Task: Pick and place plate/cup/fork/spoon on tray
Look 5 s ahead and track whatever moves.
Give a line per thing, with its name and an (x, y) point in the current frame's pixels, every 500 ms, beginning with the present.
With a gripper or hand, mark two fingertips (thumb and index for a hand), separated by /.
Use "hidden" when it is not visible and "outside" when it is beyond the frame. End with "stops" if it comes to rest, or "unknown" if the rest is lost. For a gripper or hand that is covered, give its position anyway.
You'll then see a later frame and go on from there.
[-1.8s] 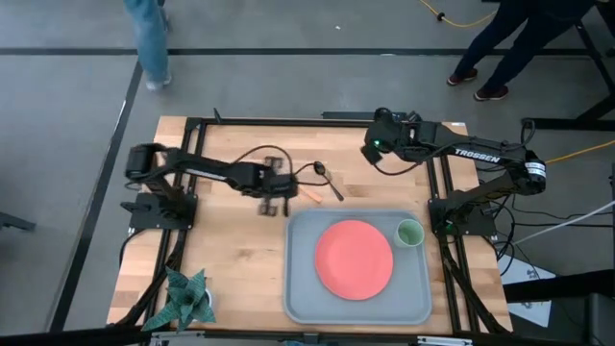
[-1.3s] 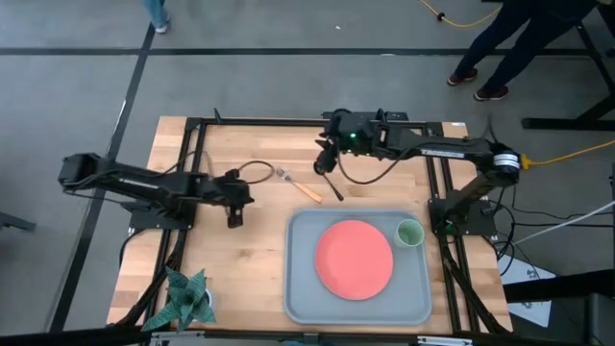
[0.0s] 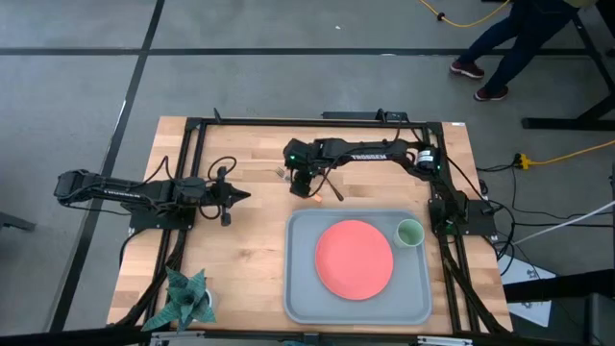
hand on the right: outside outside outside (389, 21)/(391, 29) (265, 42)/(270, 47) (140, 71)/(141, 80) outside outside outside outside outside
robot's left gripper: (251, 195)/(251, 195) (250, 196)/(250, 196) (250, 192)/(250, 192) (250, 191)/(250, 191) (250, 191)/(250, 191) (249, 188)/(249, 188) (221, 152)/(221, 152) (235, 163)/(235, 163) (250, 192)/(250, 192) (251, 201)/(251, 201) (250, 200)/(250, 200)
robot's right gripper: (296, 179)/(298, 174) (289, 183)/(291, 177) (281, 179)/(283, 173) (287, 176)/(290, 170) (293, 181)/(296, 176) (288, 174)/(292, 169) (289, 184)/(292, 178) (292, 187)/(294, 181) (296, 188)/(299, 183) stops

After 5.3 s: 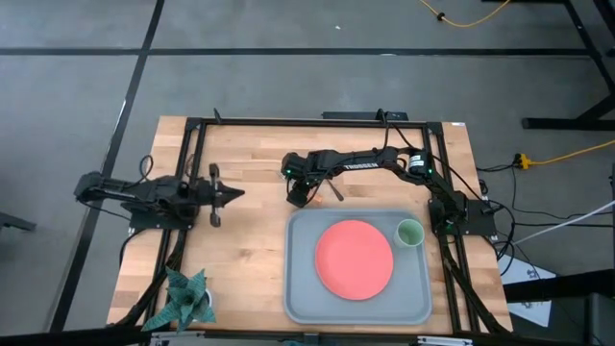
fork with orange handle: (300, 186) (300, 186) (300, 186) (301, 186) (301, 184) (303, 184) (307, 201) hidden hidden (302, 273) (303, 274)
robot's left gripper: (245, 192)/(245, 192) (242, 188)/(242, 188) (242, 189)/(242, 189) (242, 189)/(242, 189) (242, 178)/(242, 178) (242, 178)/(242, 178) (241, 174)/(241, 174) stops
robot's right gripper: (297, 189)/(300, 184) (297, 189)/(300, 184) (297, 189)/(300, 184) (300, 190)/(301, 187) (299, 191)/(300, 189) (301, 175)/(303, 173) (305, 205)/(307, 204) (308, 239)/(311, 238) (298, 264)/(301, 264) (300, 274)/(304, 274) (301, 274)/(306, 274)

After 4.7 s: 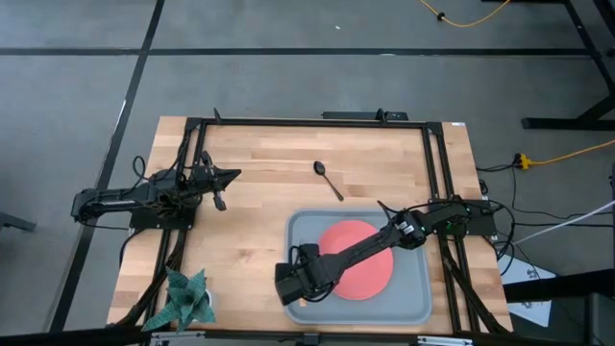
robot's right gripper: (300, 274)/(304, 274) (303, 274)/(307, 274) (301, 274)/(305, 274) (302, 270)/(307, 270) (293, 259)/(298, 258) (297, 240)/(301, 236) (307, 228)/(311, 225) (307, 231)/(311, 227) (330, 219)/(334, 216) (338, 183)/(342, 180) (327, 177)/(330, 173)

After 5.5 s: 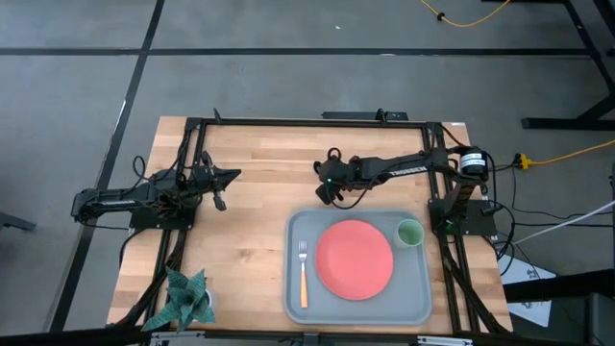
dark metal spoon: (327, 179) (327, 179) (328, 177) (330, 173) (337, 186) (348, 205) (357, 215) hidden hidden (406, 284) (408, 285)
robot's right gripper: (327, 182)/(334, 176) (326, 186)/(333, 180) (330, 181)/(330, 181) (329, 175)/(329, 175) (341, 191)/(341, 191) (347, 211)/(347, 211) (366, 232)/(366, 232) (383, 261)/(383, 261) (395, 279)/(395, 279) (406, 289)/(406, 289) (408, 290)/(408, 290)

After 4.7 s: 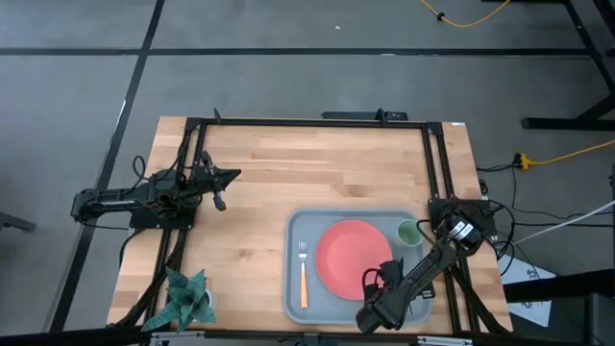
robot's right gripper: (407, 288)/(407, 288) (411, 291)/(411, 291) (411, 288)/(412, 288) (408, 288)/(411, 287) (402, 286)/(407, 286) (390, 296)/(395, 295) (377, 292)/(380, 290) (317, 248)/(318, 244) (316, 211)/(317, 208) (332, 208)/(332, 204) (359, 206)/(359, 202)

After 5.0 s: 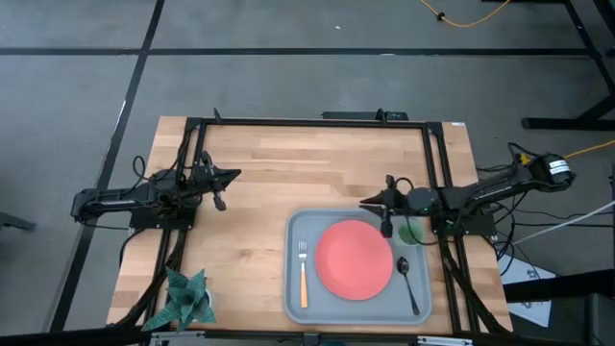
robot's left gripper: (241, 170)/(241, 170) (241, 171)/(241, 171) (241, 171)/(241, 171) (241, 171)/(241, 171) (241, 171)/(241, 171) (241, 170)/(241, 170) (241, 171)/(241, 171) (241, 171)/(241, 171) (243, 178)/(243, 178) (244, 190)/(244, 190) (244, 190)/(244, 190)
robot's right gripper: (359, 206)/(359, 202) (370, 206)/(370, 203) (378, 206)/(378, 203) (383, 204)/(383, 201) (389, 210)/(388, 207) stops

